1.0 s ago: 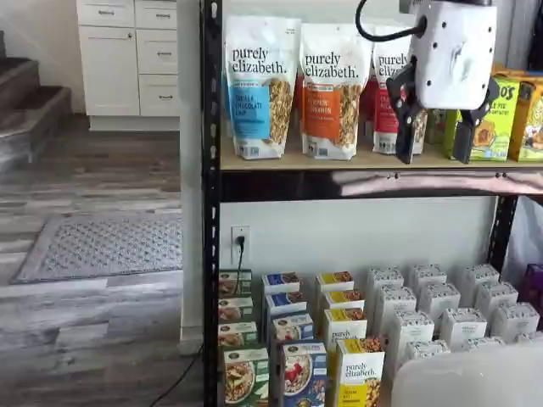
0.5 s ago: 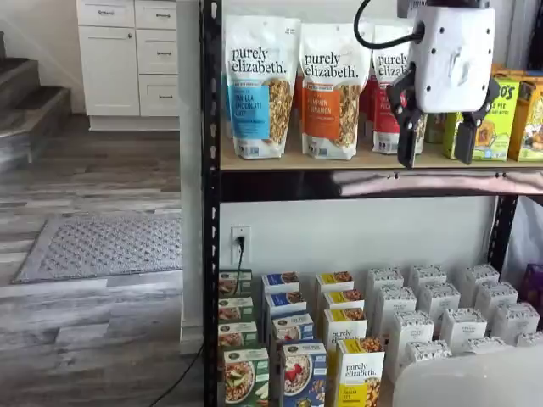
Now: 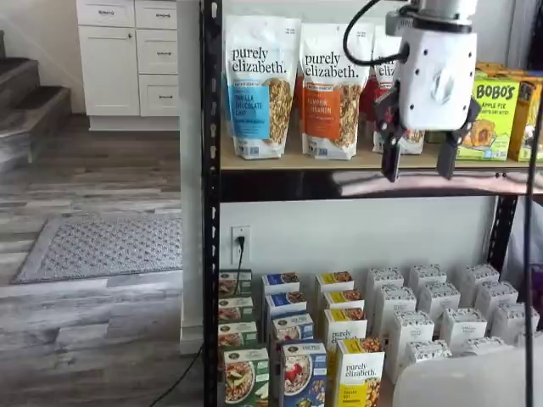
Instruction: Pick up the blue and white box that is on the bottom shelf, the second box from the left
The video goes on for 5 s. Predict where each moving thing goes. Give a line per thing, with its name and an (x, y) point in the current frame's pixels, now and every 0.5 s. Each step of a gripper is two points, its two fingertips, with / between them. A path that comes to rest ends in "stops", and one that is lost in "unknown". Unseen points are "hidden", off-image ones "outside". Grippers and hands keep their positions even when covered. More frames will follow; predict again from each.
white gripper with black fingers: (391, 181)/(446, 178) (369, 216)/(422, 214) (355, 247)/(406, 244) (345, 270)/(394, 266) (333, 290)/(380, 286) (323, 305)/(367, 301) (313, 318)/(356, 314) (303, 331)/(344, 327) (297, 336)/(336, 334) (292, 337)/(330, 336) (294, 340)/(332, 338)

